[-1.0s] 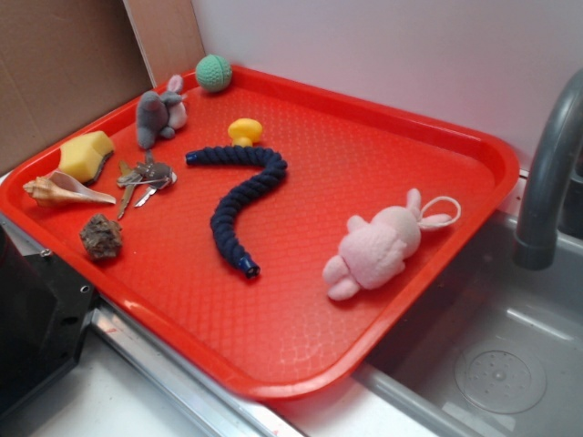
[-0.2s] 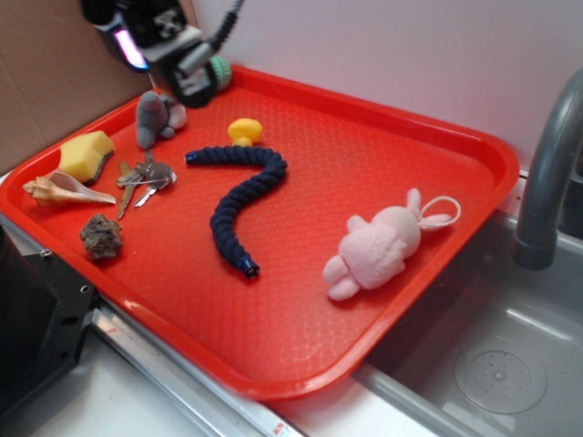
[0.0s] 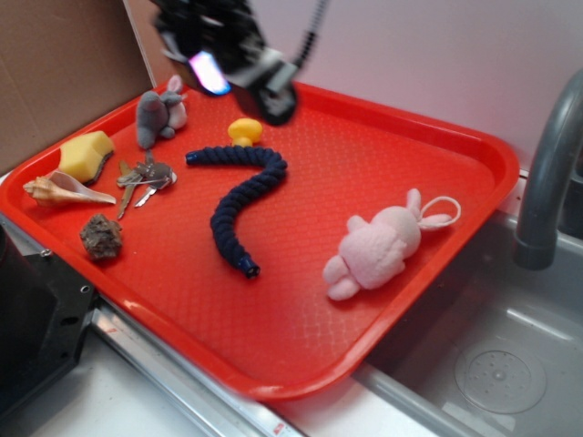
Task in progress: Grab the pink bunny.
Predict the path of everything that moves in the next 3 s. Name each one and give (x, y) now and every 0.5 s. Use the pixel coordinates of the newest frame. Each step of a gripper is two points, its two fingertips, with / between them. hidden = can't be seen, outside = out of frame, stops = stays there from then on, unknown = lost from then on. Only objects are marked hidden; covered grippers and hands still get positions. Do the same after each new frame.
pink plush bunny: (379, 248) (379, 248) (383, 243) (306, 178) (228, 114) hidden hidden
robot's right gripper: (223, 98)/(270, 119) (324, 179)/(383, 200) (354, 252)/(412, 285) (349, 253)/(385, 274) (223, 129)/(250, 141) outside outside/(140, 6)

